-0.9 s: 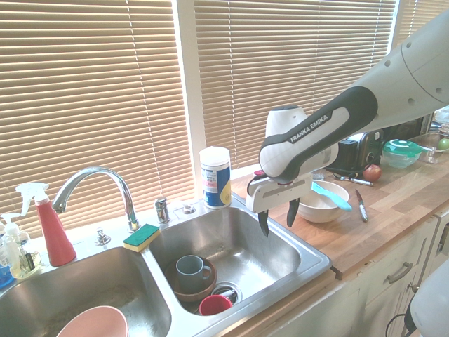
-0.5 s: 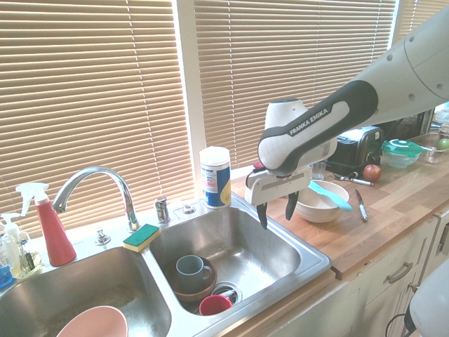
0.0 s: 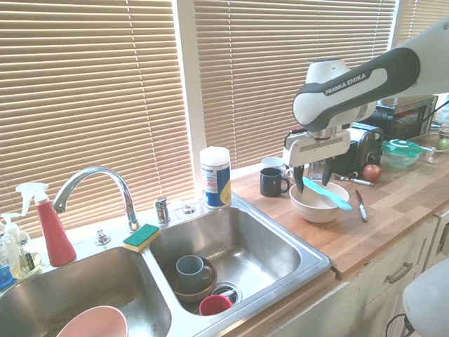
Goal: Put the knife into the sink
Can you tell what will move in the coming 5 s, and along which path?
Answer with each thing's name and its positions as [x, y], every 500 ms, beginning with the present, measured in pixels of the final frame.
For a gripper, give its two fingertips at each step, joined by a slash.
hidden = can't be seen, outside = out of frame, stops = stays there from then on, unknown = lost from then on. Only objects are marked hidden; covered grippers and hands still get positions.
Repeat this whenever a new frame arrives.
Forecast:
light blue plastic knife: [326, 193] [326, 193] [326, 193] [326, 193] [325, 194] [319, 194] [313, 180] [266, 190] [244, 229] [239, 246] [233, 263]
robot gripper: [301, 193]/[324, 185] [324, 196]/[346, 190] [325, 201]/[346, 196] [323, 203]/[340, 198] [325, 204]/[335, 199] [322, 205]/[330, 201] [316, 190]/[324, 185] [270, 200]/[277, 196] [251, 240]/[257, 234] [245, 257]/[251, 252] [239, 275]/[244, 270]

